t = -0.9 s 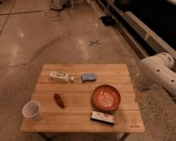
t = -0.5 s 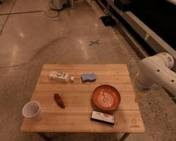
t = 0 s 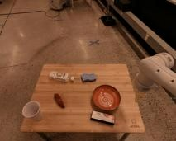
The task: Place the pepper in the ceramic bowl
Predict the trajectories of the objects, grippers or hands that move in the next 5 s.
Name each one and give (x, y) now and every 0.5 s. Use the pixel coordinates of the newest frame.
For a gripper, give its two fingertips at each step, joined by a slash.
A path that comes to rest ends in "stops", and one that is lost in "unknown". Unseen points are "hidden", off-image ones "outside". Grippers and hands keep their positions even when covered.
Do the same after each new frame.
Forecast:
robot's right gripper: (135, 99)/(131, 83) (135, 99)/(131, 83) (135, 99)/(131, 83) (135, 100)/(131, 83) (121, 99)/(117, 83) (100, 100)/(97, 84) (83, 104)/(81, 88) (73, 108)/(69, 92) (65, 108)/(57, 94) (64, 105)/(52, 94) (65, 104)/(52, 94)

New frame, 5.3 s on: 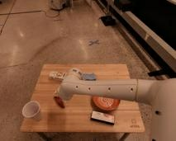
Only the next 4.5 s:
dark red pepper: (59, 100) (59, 100) (59, 100) (59, 101) (60, 101) (66, 99) (80, 96) (93, 93) (100, 93) (103, 94)
robot's right gripper: (67, 102)/(53, 94) (69, 97)/(54, 94) (64, 98)/(49, 98) (63, 97)/(48, 99) (61, 98)/(54, 99) (63, 94)/(61, 94) (76, 89)/(75, 88) (92, 86)/(91, 86) (104, 88)/(98, 85) (110, 93)/(95, 85)

